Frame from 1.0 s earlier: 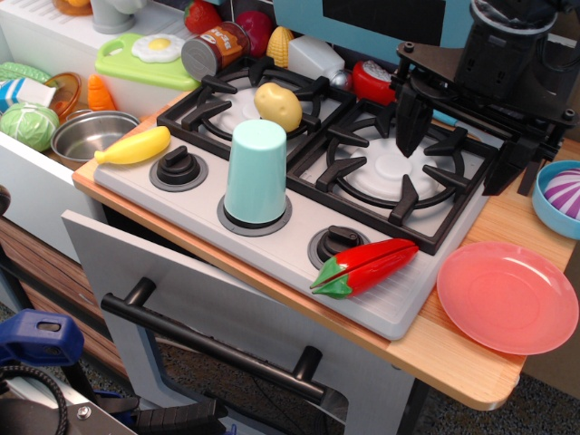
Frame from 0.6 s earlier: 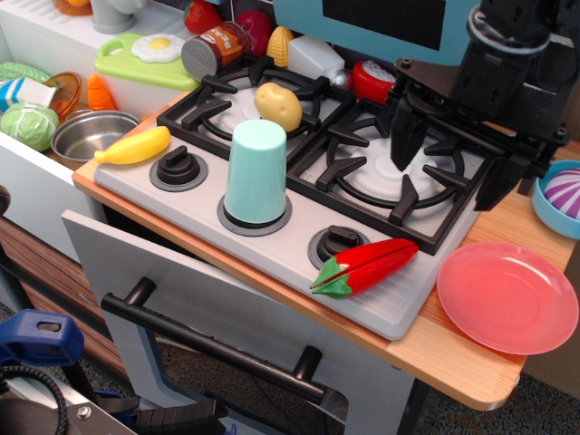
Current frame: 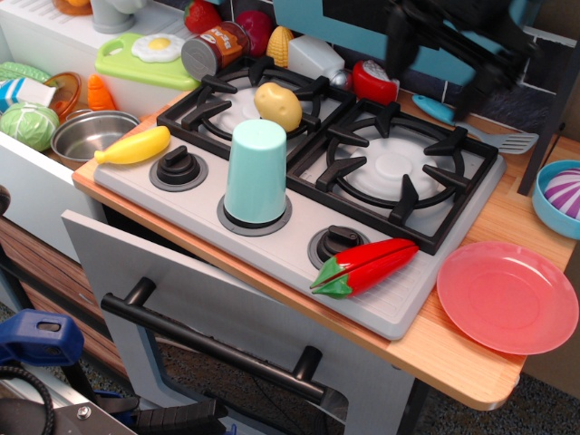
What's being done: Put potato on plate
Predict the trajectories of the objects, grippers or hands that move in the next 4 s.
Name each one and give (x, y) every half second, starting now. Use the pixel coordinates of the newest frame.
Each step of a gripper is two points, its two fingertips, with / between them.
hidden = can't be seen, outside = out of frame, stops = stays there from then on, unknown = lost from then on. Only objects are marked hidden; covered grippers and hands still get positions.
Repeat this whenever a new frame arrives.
yellow toy potato: (278, 107) (278, 107) (278, 107) (278, 107) (278, 107) (279, 110) (305, 97) (393, 87) (549, 150)
black robot gripper: (392, 78)/(459, 120) (319, 32)/(371, 77) (295, 49)/(344, 88) (271, 65)/(318, 99) (246, 82)/(291, 111) (251, 108)/(295, 136) (280, 99)/(325, 126) (363, 88)/(417, 120) (505, 148)/(578, 188)

